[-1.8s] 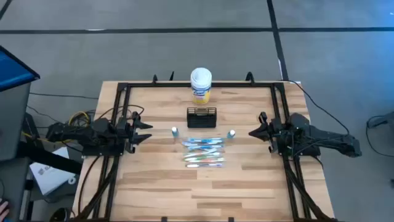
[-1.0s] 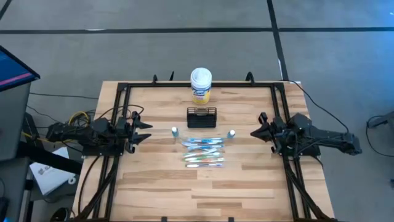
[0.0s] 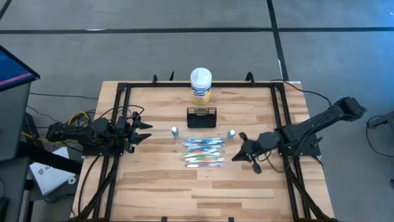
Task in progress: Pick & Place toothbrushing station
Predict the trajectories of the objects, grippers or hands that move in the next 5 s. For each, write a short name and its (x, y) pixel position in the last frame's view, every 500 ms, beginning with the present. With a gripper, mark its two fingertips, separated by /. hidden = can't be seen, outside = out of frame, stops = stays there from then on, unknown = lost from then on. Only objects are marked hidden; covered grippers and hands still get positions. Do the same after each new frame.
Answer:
robot's left gripper: (153, 127)/(152, 135) (153, 127)/(152, 135) (153, 127)/(152, 135) (155, 128)/(154, 136) (155, 128)/(154, 136) (156, 129)/(155, 136) (156, 128)/(154, 136) (154, 132)/(151, 138) (159, 141)/(154, 147) (186, 153)/(183, 160) (200, 159)/(199, 166)
robot's right gripper: (232, 161)/(232, 161) (228, 169)/(228, 169) (225, 167)/(225, 167) (225, 169)/(225, 164) (224, 166)/(223, 161) (223, 165)/(223, 163) (222, 165)/(222, 165) (219, 161)/(219, 161) (215, 157)/(215, 157) stops

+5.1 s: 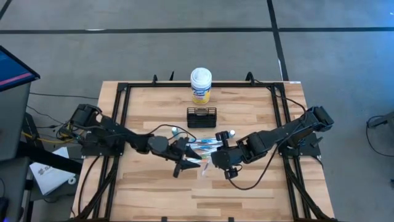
purple and white toothbrush: (207, 164) (208, 164) (211, 163) (210, 162) (206, 159) (203, 155) (200, 142) (198, 128) (198, 113) (192, 104) (189, 101)
robot's left gripper: (202, 158)/(201, 165) (206, 153)/(207, 159) (212, 157)/(212, 164) (212, 159)/(212, 161) (212, 161)/(212, 161) (206, 156)/(206, 156) (203, 142)/(203, 142) (202, 121)/(202, 121) (200, 105)/(200, 105) (196, 98)/(196, 98) (190, 95)/(190, 95)
robot's right gripper: (214, 156)/(214, 156) (214, 156)/(214, 156) (214, 156)/(214, 156) (214, 156)/(214, 156) (214, 156)/(214, 156) (216, 152)/(216, 152) (218, 154)/(217, 149) (220, 159)/(219, 156) (221, 163)/(220, 160) (222, 162)/(221, 159) (220, 160)/(220, 157)

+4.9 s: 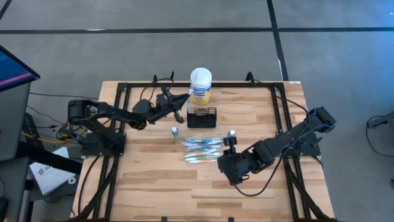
purple and white toothbrush: (189, 101) (191, 101) (192, 103) (192, 105) (192, 106) stops
robot's left gripper: (190, 95)/(190, 95) (192, 96)/(192, 96) (193, 97)/(193, 97) (192, 99)/(192, 99) (194, 101)/(194, 101) (196, 103)/(196, 103) (195, 102)/(196, 104) (194, 101)/(197, 105) (189, 98)/(191, 103) (188, 120)/(189, 125) (188, 136)/(189, 140)

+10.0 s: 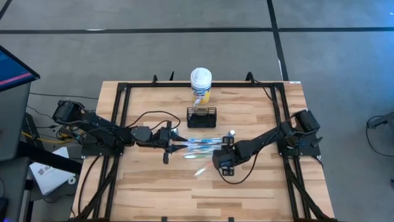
orange and white toothbrush: (209, 166) (209, 164) (207, 162) (205, 160) (206, 159) (207, 158) (205, 160) (203, 162) (203, 161) (202, 162) (200, 164)
peach and white toothbrush: (199, 152) (199, 152) (199, 152) (199, 152) (199, 152) (199, 152) (198, 152) (196, 152) (194, 151) stops
robot's left gripper: (188, 141)/(188, 146) (188, 141)/(188, 146) (188, 141)/(188, 146) (189, 146)/(189, 149) (207, 156)/(207, 159) (208, 155)/(208, 158) (207, 155)/(207, 157) (207, 155)/(208, 158) (211, 159)/(212, 161) (210, 161)/(210, 161) (209, 165)/(209, 166)
robot's right gripper: (222, 158)/(222, 153) (223, 158)/(223, 158) (222, 157)/(222, 157) (220, 153)/(220, 153) (222, 152)/(222, 152) (222, 151)/(222, 151) (218, 152)/(218, 152) (217, 152)/(217, 152) (217, 151)/(217, 151) (217, 154)/(217, 152) (218, 157)/(218, 149)

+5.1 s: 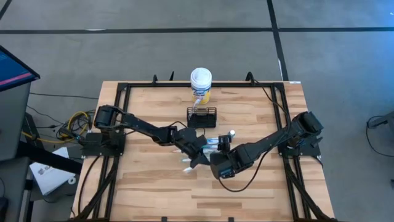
orange and white toothbrush: (199, 164) (195, 152) (191, 137) (188, 122) (185, 111) (187, 106) (189, 104) (190, 104) (192, 104) (192, 106) (191, 107)
robot's left gripper: (210, 164)/(210, 165) (206, 149)/(206, 149) (198, 131)/(198, 131) (195, 115)/(195, 115) (191, 105)/(191, 106) (192, 99)/(192, 100) (192, 94)/(192, 95) (195, 96)/(195, 96) (196, 97)/(196, 97) (197, 99)/(197, 99) (196, 100)/(196, 100)
robot's right gripper: (218, 157)/(218, 149) (221, 156)/(221, 149) (218, 156)/(218, 150) (217, 155)/(217, 149) (215, 152)/(215, 147) (214, 152)/(215, 147) (213, 150)/(214, 144) stops

